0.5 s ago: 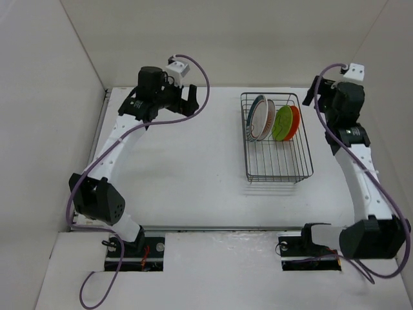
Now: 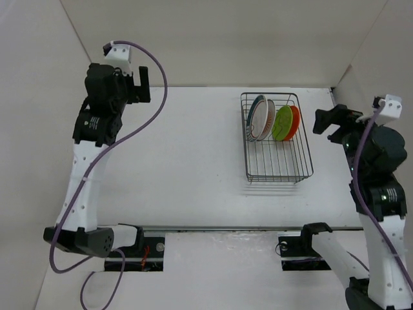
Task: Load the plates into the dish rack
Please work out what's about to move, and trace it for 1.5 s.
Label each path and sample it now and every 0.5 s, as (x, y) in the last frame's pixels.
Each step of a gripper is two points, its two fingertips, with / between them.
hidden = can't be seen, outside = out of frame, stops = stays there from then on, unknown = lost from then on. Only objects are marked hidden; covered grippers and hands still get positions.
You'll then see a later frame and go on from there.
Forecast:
robot's left gripper: (115, 81)/(146, 84) (96, 94)/(130, 94) (97, 98)/(131, 98) (97, 99)/(130, 98)
robot's right gripper: (320, 109)/(348, 115) (330, 118)/(359, 125) stops

